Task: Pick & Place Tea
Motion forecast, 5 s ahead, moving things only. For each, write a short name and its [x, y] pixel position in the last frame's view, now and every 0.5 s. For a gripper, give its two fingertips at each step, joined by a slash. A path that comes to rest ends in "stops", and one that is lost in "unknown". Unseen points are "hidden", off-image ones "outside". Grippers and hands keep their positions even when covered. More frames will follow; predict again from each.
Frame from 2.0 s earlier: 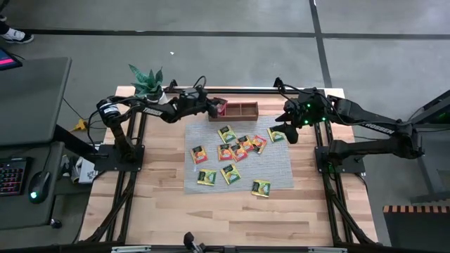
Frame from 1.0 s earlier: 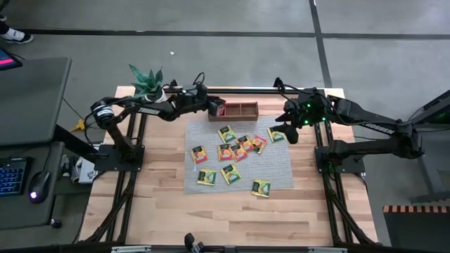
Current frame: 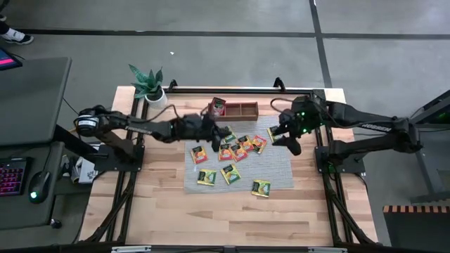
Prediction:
green tea packet: [261, 188] [261, 188] [261, 188] [261, 188] [260, 188] [259, 187] [258, 187] [255, 190] [253, 190] [246, 167] [244, 139]
robot's left gripper: [232, 134]/[232, 134] [227, 160]/[227, 160] [234, 183]/[234, 183] [236, 197]/[236, 197] [235, 197]/[235, 197] [235, 197]/[235, 197] [235, 198]/[235, 198] [235, 198]/[235, 198] [235, 198]/[235, 198] [235, 199]/[235, 199] [239, 187]/[239, 187]
robot's right gripper: [272, 145]/[271, 137] [269, 170]/[266, 161] [261, 188]/[258, 179] [256, 185]/[254, 176] [256, 186]/[255, 177] [256, 187]/[255, 177] [255, 186]/[255, 180] [254, 184]/[254, 183] [253, 180]/[253, 180] [249, 162]/[249, 162] [242, 131]/[242, 131]

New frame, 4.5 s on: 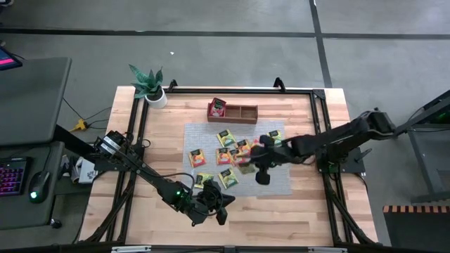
green tea packet: [246, 167] [244, 139] [241, 110] [236, 107] [231, 104] [233, 103] [234, 106] [235, 109] stops
robot's left gripper: [235, 199]/[235, 199] [239, 187]/[239, 187] [241, 162]/[241, 162] [215, 142]/[215, 142] [206, 128]/[206, 128] [205, 128]/[205, 128] [193, 124]/[193, 124] [193, 127]/[193, 127] [194, 130]/[194, 130] stops
robot's right gripper: [249, 162]/[249, 162] [242, 131]/[242, 131] [247, 101]/[247, 101] [241, 102]/[241, 102] [235, 100]/[235, 100] [238, 100]/[238, 100] [237, 100]/[237, 100] [238, 105]/[238, 105] [237, 106]/[237, 106] [235, 104]/[236, 102] [238, 98]/[241, 92]

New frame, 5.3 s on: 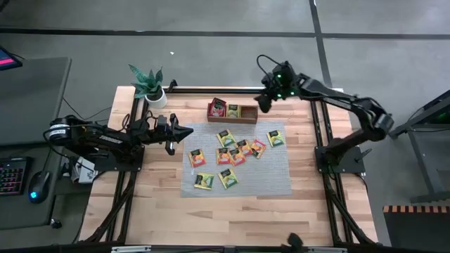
green tea packet: [275, 138] [275, 138] [275, 138] [274, 138] [274, 137] [271, 132] [268, 127] [262, 115] [262, 113] [266, 117] [266, 117]
robot's right gripper: [254, 99]/[258, 94] [272, 115]/[278, 111] [275, 131]/[281, 128] [274, 134]/[280, 131] [274, 132]/[278, 130] [275, 132]/[275, 132] [272, 124]/[272, 124] [269, 110]/[269, 110] [257, 98]/[257, 98] [256, 96]/[256, 96] [267, 101]/[267, 101]

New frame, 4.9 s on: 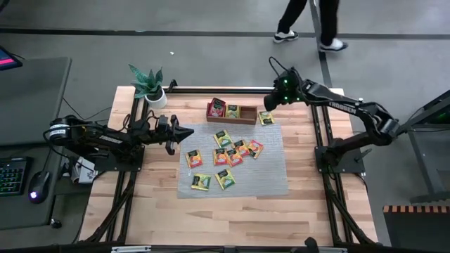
green tea packet: [266, 117] [266, 117] [266, 117] [266, 117] [265, 118] [265, 118] hidden hidden [252, 102] [246, 92] [236, 94]
robot's right gripper: [268, 98]/[268, 98] [264, 113]/[264, 113] [262, 114]/[268, 111] [262, 118]/[269, 115] [266, 119]/[271, 117] [269, 120]/[269, 120] [274, 113]/[274, 113] [271, 108]/[271, 108] [258, 101]/[258, 101] [249, 90]/[249, 90] [235, 92]/[235, 92]

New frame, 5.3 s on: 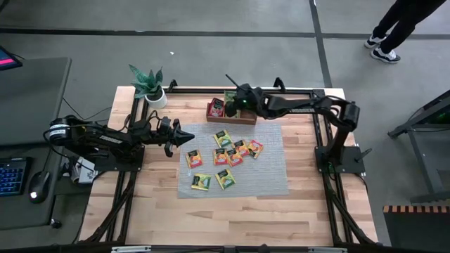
green tea packet: [231, 98] [231, 104] [231, 106] stops
robot's left gripper: [195, 137]/[195, 137] [195, 137]/[195, 137] [195, 137]/[195, 137] [195, 137]/[195, 137] [195, 137]/[195, 137] [196, 133]/[196, 133] [201, 130]/[201, 130] [201, 129]/[203, 129] [204, 131]/[206, 132] [217, 135]/[220, 136] [217, 138]/[220, 138]
robot's right gripper: [233, 97]/[233, 97] [234, 104]/[234, 104] [234, 105]/[234, 105] [232, 106]/[234, 105] [230, 108]/[235, 106] [224, 112]/[228, 109] [225, 126]/[225, 126] [228, 134]/[228, 134] [228, 141]/[228, 141] [228, 139]/[228, 139] [228, 143]/[228, 143]

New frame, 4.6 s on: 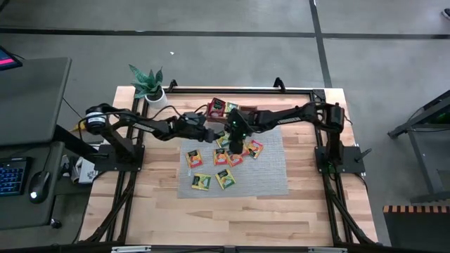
green tea packet: [222, 138] [222, 138] [223, 138] [223, 138] [224, 139] [225, 139] [226, 139] [226, 129] [226, 118] [226, 107] [227, 107]
robot's left gripper: [218, 136]/[221, 137] [216, 138]/[219, 139] [213, 136]/[217, 136] [215, 137]/[219, 137] [218, 137]/[222, 137] [221, 138]/[221, 138] [221, 135]/[221, 135] [223, 128]/[223, 128] [228, 116]/[228, 116] [223, 100]/[223, 100] [230, 101]/[230, 101]
robot's right gripper: [228, 140]/[228, 140] [228, 143]/[228, 143] [228, 143]/[228, 143] [228, 144]/[228, 144] [228, 145]/[228, 145] [229, 146]/[229, 146] [229, 147]/[229, 147] [231, 137]/[231, 137] [242, 126]/[242, 126] stops

